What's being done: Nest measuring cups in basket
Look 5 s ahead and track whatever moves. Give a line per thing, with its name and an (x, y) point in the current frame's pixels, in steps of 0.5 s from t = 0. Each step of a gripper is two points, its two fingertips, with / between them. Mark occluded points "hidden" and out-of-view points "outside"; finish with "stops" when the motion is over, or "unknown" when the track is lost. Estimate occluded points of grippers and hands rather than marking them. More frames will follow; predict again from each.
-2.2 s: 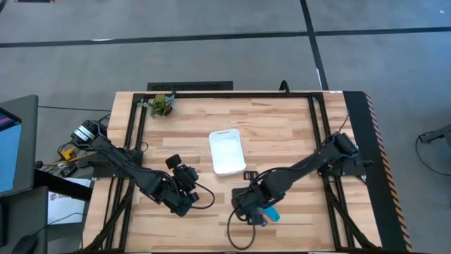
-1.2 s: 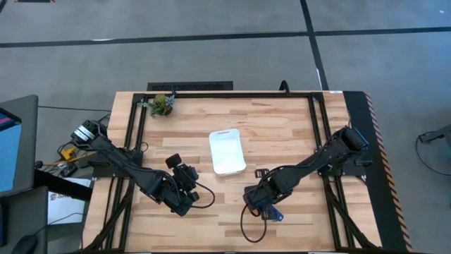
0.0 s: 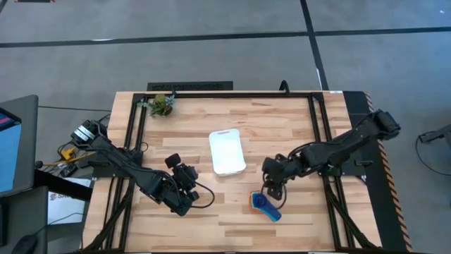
dark blue measuring cup: (265, 205) (265, 205) (265, 205) (266, 205) (265, 208) (265, 210) (266, 206) (268, 200) (258, 182) (241, 154) (233, 145)
stack of colorful measuring cups: (263, 205) (263, 205) (263, 205) (263, 205) (262, 208) (262, 210) (263, 206) (265, 200) (256, 182) (238, 155) (230, 146)
robot's left gripper: (196, 168)/(199, 174) (198, 165)/(201, 171) (198, 164)/(201, 170) (200, 164)/(203, 170) (200, 164)/(203, 170) (200, 164)/(203, 170) (200, 164)/(203, 170) (200, 164)/(203, 170) (200, 163)/(203, 169) (200, 161)/(203, 167) (196, 159)/(199, 164)
robot's right gripper: (263, 188)/(265, 180) (264, 187)/(266, 180) (260, 194)/(263, 180) (257, 203)/(260, 190) (257, 205)/(259, 195) (257, 202)/(259, 196) (258, 200)/(258, 198) (261, 193)/(262, 190) (260, 181)/(261, 179) (243, 145)/(244, 142) (228, 138)/(230, 136)

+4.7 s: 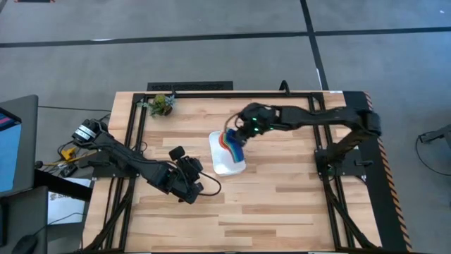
dark blue measuring cup: (235, 143) (232, 146) (229, 150) stops
stack of colorful measuring cups: (231, 144) (229, 147) (228, 151) stops
robot's left gripper: (199, 160)/(202, 166) (196, 158)/(199, 164) (196, 158)/(199, 164) (194, 156)/(198, 162) (189, 151)/(193, 156) (196, 141)/(198, 147) (182, 131)/(183, 137) (176, 131)/(177, 137) (173, 133)/(174, 139) (175, 137)/(176, 141) (178, 149)/(178, 150)
robot's right gripper: (233, 135)/(235, 134) (227, 142)/(229, 141) (229, 145)/(234, 142) (231, 144)/(238, 138) (227, 167)/(227, 156) (241, 155)/(240, 150) (263, 149)/(263, 146) (274, 147)/(274, 145) (282, 154)/(282, 153) stops

